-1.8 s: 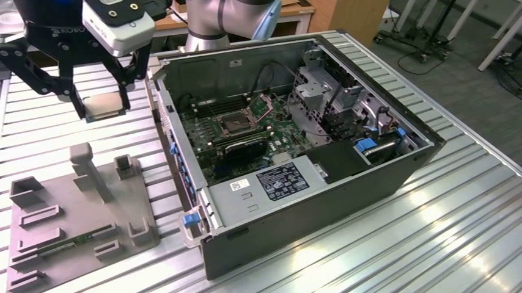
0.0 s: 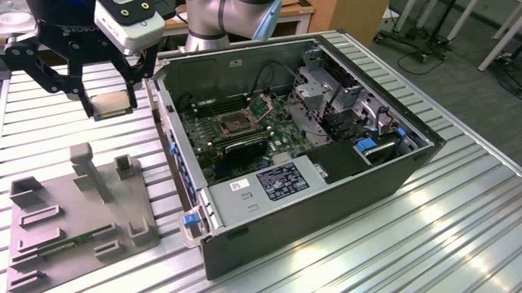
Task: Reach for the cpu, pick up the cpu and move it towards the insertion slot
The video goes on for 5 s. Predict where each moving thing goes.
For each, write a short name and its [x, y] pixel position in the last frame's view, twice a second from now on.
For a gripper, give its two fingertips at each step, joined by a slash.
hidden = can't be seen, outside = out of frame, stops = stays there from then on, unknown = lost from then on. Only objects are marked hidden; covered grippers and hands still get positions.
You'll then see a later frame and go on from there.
square silver CPU: [111, 104] [113, 104] [115, 104] [118, 103] [122, 102] [126, 101] [128, 101] [130, 101] [132, 101] stops
gripper: [132, 104]/[95, 112] [133, 104]/[97, 111] [135, 104]/[98, 111] [138, 103]/[102, 110] [142, 102]/[106, 109] [146, 102]/[111, 109] [148, 101]/[113, 108] [149, 101]/[114, 108] [151, 101]/[116, 107] stops

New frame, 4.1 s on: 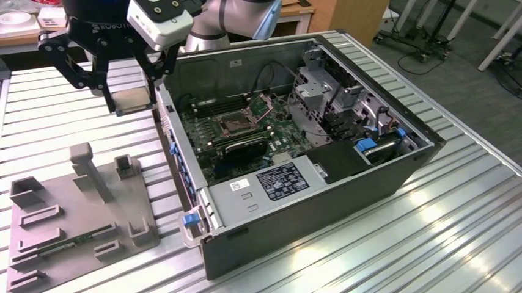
square silver CPU: [132, 101] [133, 100] [135, 100] [136, 100] [138, 99] [141, 98] [144, 98] [147, 97] [149, 96] [151, 95] [153, 92]
gripper: [152, 101]/[117, 107] [153, 100]/[119, 107] [154, 100]/[120, 107] [155, 100]/[121, 107] [156, 100]/[122, 106] [159, 99]/[125, 106] [162, 98]/[129, 105] [165, 98]/[131, 104] [167, 97]/[133, 104] [168, 96]/[135, 102] [170, 93]/[137, 99]

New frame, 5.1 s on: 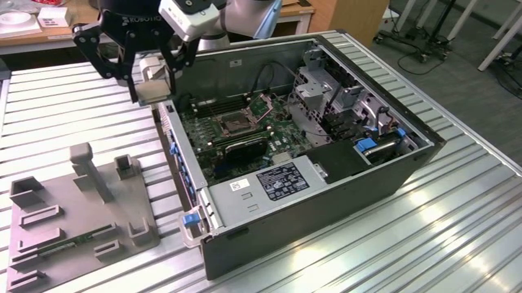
square silver CPU: [153, 91] [156, 88] [159, 86] [160, 84] [161, 84] [162, 84] [164, 83] [166, 82] [169, 82] [173, 81] [177, 81]
gripper: [170, 92]/[138, 98] [173, 90]/[141, 95] [175, 88]/[144, 94] [177, 86]/[146, 92] [178, 85]/[147, 91] [178, 85]/[147, 91] [178, 85]/[147, 91] [181, 85]/[150, 90] [184, 84]/[154, 89] [188, 83]/[158, 89] [192, 83]/[162, 88]

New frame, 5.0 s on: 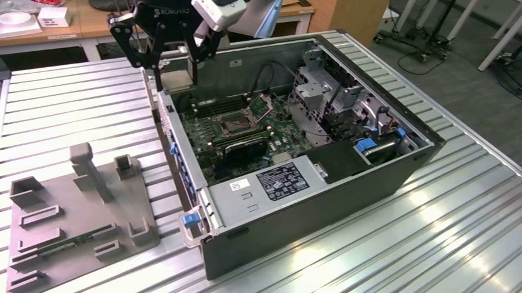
square silver CPU: [177, 81] [180, 80] [182, 79] [185, 77] [188, 75] [192, 73] [195, 71] [198, 71] [201, 70] [205, 69] [209, 67]
gripper: [192, 83]/[162, 88] [194, 82]/[165, 87] [197, 82]/[167, 87] [199, 79]/[171, 84] [202, 76]/[174, 81] [206, 74]/[178, 79] [209, 73]/[182, 78] [212, 73]/[185, 77] [215, 72]/[188, 76] [218, 71]/[191, 76] [221, 70]/[195, 74]

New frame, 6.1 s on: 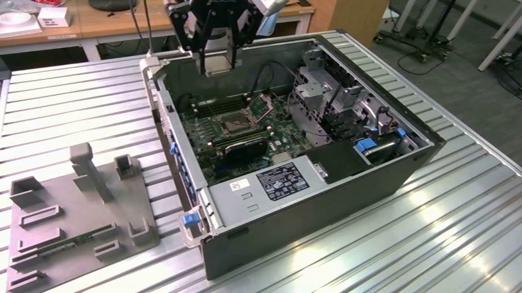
square silver CPU: [217, 64] [220, 62] [223, 60] [226, 57] [228, 54] [229, 51] [231, 48] [232, 44] [233, 42] stops
gripper: [229, 67]/[203, 71] [233, 66]/[208, 70] [237, 64]/[213, 68] [237, 60]/[213, 63] [236, 56]/[213, 59] [238, 52]/[215, 56] [242, 50]/[219, 53] [243, 47]/[221, 50] [242, 44]/[220, 47] [241, 40]/[220, 43] [243, 40]/[222, 42]

